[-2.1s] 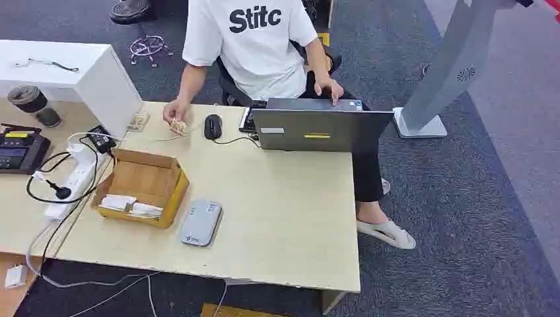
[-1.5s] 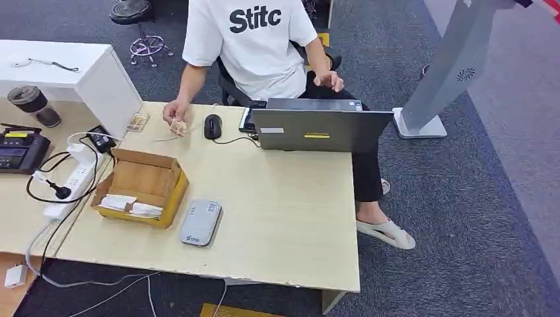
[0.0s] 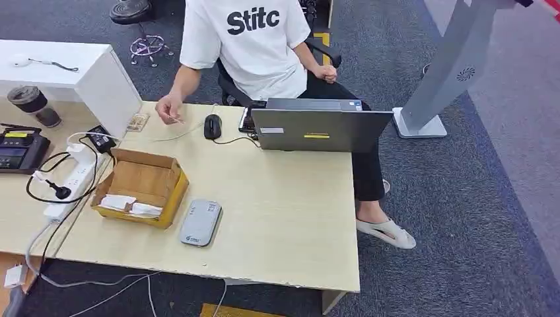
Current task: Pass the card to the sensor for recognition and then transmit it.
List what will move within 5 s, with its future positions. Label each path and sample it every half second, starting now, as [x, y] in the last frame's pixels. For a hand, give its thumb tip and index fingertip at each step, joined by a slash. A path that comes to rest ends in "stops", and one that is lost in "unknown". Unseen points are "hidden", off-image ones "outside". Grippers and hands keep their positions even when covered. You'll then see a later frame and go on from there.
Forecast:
tan printed card: [177, 119] [113, 143] [76, 162] [68, 181] [69, 188] [69, 186] [76, 180] [121, 167] [185, 161] [191, 177] [194, 191]
five-fingered robot hand: [19, 289]/[0, 282] [34, 266]/[0, 250] [41, 223]/[0, 212] [58, 201]/[0, 191] [67, 196]/[16, 166] [65, 189]/[48, 173] [70, 185]/[64, 177] [112, 173]/[108, 160] [176, 166]/[177, 152] [183, 183]/[186, 169] [188, 198]/[191, 184]
human hand on the left: [176, 117]/[170, 123] [114, 132]/[105, 133] [85, 149]/[76, 149] [79, 168]/[71, 168] [78, 176]/[70, 176] [91, 168]/[81, 171] [136, 142]/[120, 150] [142, 144]/[123, 147] [140, 145]/[122, 153] stops

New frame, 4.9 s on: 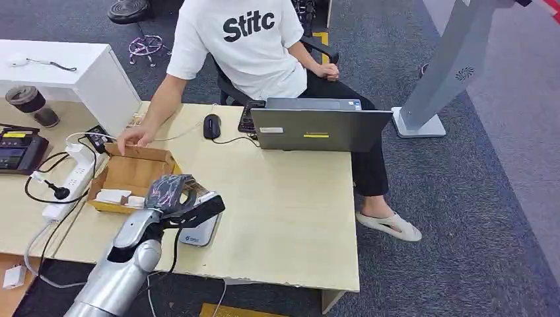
tan printed card: [196, 190] [188, 196] [191, 202] [180, 201] [162, 181] [143, 157] [124, 134] [168, 120] [185, 129] stops
yellow cardboard box: [135, 182] [135, 182] [136, 182] [128, 188] [125, 190] [123, 192] [121, 193] [121, 194] [124, 191] [128, 185] [138, 178]
five-fingered robot hand: [189, 197]/[193, 183] [183, 202]/[185, 189] [185, 208]/[190, 194] [175, 206]/[179, 192] [158, 187]/[161, 173] [138, 164]/[141, 150] [119, 140]/[120, 127] [113, 136]/[102, 88] [110, 160]/[100, 104] [120, 218]/[124, 162] [108, 235]/[111, 180]
human hand on the left: [140, 145]/[122, 154] [140, 145]/[122, 154] [141, 145]/[123, 154] [132, 151]/[110, 159] [129, 146]/[112, 154] [128, 138]/[117, 146] [127, 130]/[122, 138] [163, 120]/[160, 126] [165, 138]/[157, 148] [148, 149]/[135, 157] [162, 143]/[147, 151]

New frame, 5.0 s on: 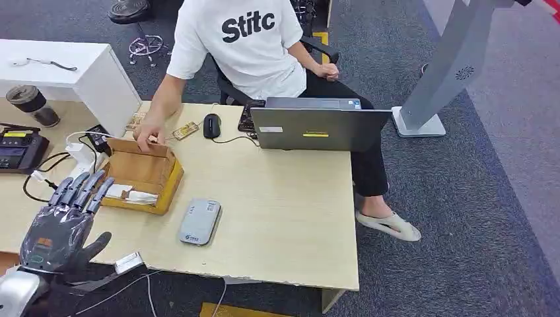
five-fingered robot hand: [108, 235]/[111, 180] [101, 232]/[101, 177] [104, 223]/[102, 170] [108, 213]/[102, 162] [112, 204]/[102, 155] [123, 208]/[117, 162] [123, 204]/[119, 171] [122, 204]/[123, 168] [123, 202]/[132, 176] [123, 203]/[129, 187] [118, 197]/[122, 184]
human hand on the left: [162, 143]/[147, 151] [154, 143]/[140, 148] [154, 143]/[140, 148] [153, 143]/[139, 148] [153, 143]/[139, 148] [153, 143]/[139, 148] [152, 143]/[138, 149] [145, 146]/[132, 151] [144, 147]/[131, 152] [144, 147]/[131, 152] [143, 142]/[136, 148]

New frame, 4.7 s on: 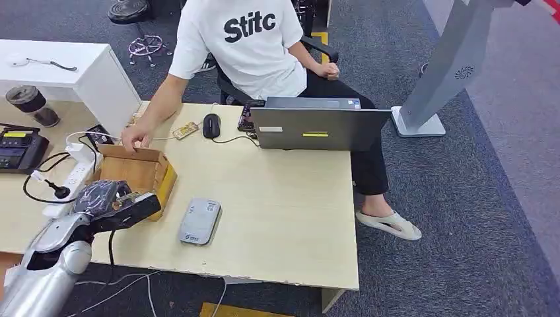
colourful printed card: [123, 201] [117, 190] [105, 169] [84, 133] [82, 105] [155, 112] [179, 132] [180, 135] stops
five-fingered robot hand: [123, 203]/[128, 191] [115, 193]/[119, 180] [102, 173]/[104, 159] [80, 137]/[79, 122] [59, 114]/[52, 92] [39, 138]/[15, 87] [23, 189]/[1, 155] outside outside outside outside
human hand on the left: [144, 147]/[131, 152] [142, 138]/[138, 146] [129, 127]/[132, 136] [103, 112]/[105, 121] [93, 103]/[94, 111] [149, 113]/[147, 122] [174, 132]/[169, 143] [176, 136]/[168, 147] [186, 130]/[181, 140] [200, 123]/[197, 130] [240, 125]/[239, 131]
human hand on the right: [321, 74]/[331, 79] [321, 74]/[331, 79] [321, 74]/[331, 79] [321, 74]/[331, 79] [321, 74]/[331, 79] [320, 74]/[330, 79] [321, 74]/[330, 79] [322, 75]/[331, 80] [318, 76]/[327, 80] [314, 77]/[321, 81] [274, 91]/[279, 96]

